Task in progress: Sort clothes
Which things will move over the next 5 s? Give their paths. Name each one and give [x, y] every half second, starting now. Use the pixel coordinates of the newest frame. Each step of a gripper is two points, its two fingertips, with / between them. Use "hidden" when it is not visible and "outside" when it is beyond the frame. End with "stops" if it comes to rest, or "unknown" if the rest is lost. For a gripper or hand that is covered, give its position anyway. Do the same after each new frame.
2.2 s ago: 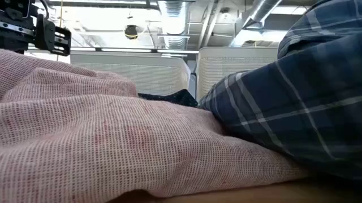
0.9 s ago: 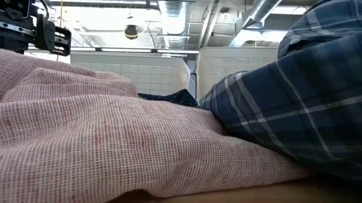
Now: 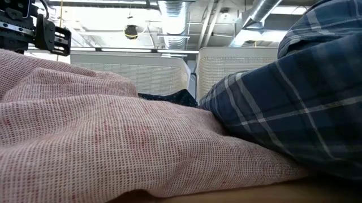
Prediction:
robot's right gripper: [296, 55]/[289, 53] [296, 54]/[289, 53] [296, 55]/[289, 53] [296, 55]/[289, 53] [295, 55]/[289, 53] [295, 52]/[288, 50] [298, 23]/[290, 31] outside outside outside outside/[343, 14]

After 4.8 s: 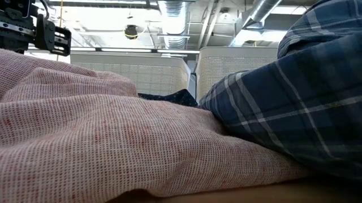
blue plaid garment: [300, 99] [300, 106] [305, 103] [295, 96] [288, 87] [288, 86] [287, 85] [285, 83] [283, 80] [276, 78] [259, 78]
pink woven garment: [113, 138] [113, 138] [114, 139] [106, 133] [103, 131] [104, 133] [105, 135] stops
robot's left gripper: [40, 25]/outside [40, 25]/outside [40, 25]/outside [40, 25]/outside [40, 25]/outside [40, 25]/outside [40, 25]/outside [56, 21]/[20, 8] outside [106, 9]/outside outside
robot's right gripper: outside outside outside [337, 108]/[335, 108] [293, 3]/[292, 4] outside outside outside outside outside outside

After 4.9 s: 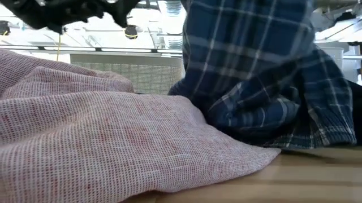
blue plaid garment: [260, 78] [256, 79] [275, 75] [274, 74] [248, 69] [191, 62] [152, 58] [143, 60] [140, 62] stops
robot's left gripper: outside outside outside outside outside outside outside [126, 43]/[127, 44] [124, 61]/[125, 64] [115, 36]/[119, 40] [114, 41]/[117, 45]
robot's right gripper: outside outside outside outside outside outside outside [170, 29]/[171, 29] [170, 53]/[174, 53] [173, 38]/[179, 40] [173, 21]/[178, 24]

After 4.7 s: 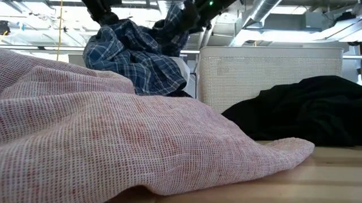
blue plaid garment: [138, 58] [137, 64] [136, 71] [136, 71] [137, 72] [131, 55] [124, 37] [128, 43] hidden hidden hidden
robot's left gripper: [114, 32]/[117, 36] [115, 47]/[117, 50] [123, 31]/[115, 27] [122, 36]/[105, 39] [125, 74]/[103, 87] [118, 74]/[118, 74] outside outside [128, 58]/[127, 58] [130, 58]/[130, 64] [116, 38]/[111, 35]
robot's right gripper: [174, 30]/[180, 32] [178, 30]/[183, 32] [176, 28]/[181, 31] [176, 27]/[180, 31] [177, 27]/[179, 30] [180, 30]/[182, 33] [184, 26]/[185, 31] [188, 17]/[186, 24] [195, 5]/[192, 15] outside/[197, 10] outside/[196, 9]

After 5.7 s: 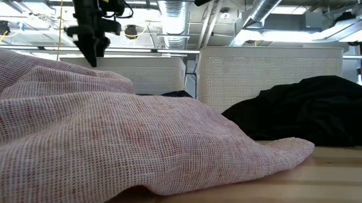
navy dotted shirt: [158, 107] [158, 107] [159, 104] [160, 103] [160, 103] [160, 103] [160, 103] [160, 105] [157, 95] [151, 67] [165, 44]
pink woven garment: [113, 135] [114, 135] [121, 138] [133, 142] stops
white perforated laundry basket: [123, 90] [122, 89] [120, 84] stops
robot's left gripper: [102, 67]/[95, 67] [92, 81]/[92, 81] [74, 76]/[74, 76] [101, 54]/[96, 52] [114, 18]/[105, 13] outside outside outside outside outside outside
robot's right gripper: outside/[197, 4] outside/[197, 4] outside/[201, 8] outside/[204, 8] [193, 5]/[185, 19] [155, 54]/[153, 56] [141, 69]/[144, 66] [127, 113]/[134, 103] [129, 115]/[130, 114] [146, 5]/[147, 5] outside

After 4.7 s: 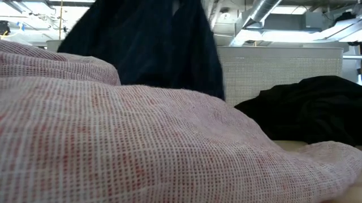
navy dotted shirt: [148, 56] [176, 35] [164, 20] [157, 23] [158, 27] [161, 44] [161, 51] stops
robot's left gripper: outside outside [58, 1]/outside [51, 6]/outside [53, 2]/outside [53, 0]/outside [52, 0]/outside [49, 0]/outside outside outside [63, 24]/[23, 17]
robot's right gripper: outside outside outside outside outside [148, 26]/[148, 27] [149, 56]/[149, 58] [156, 18]/[157, 26] outside outside/[252, 9] [318, 28]/[306, 38]

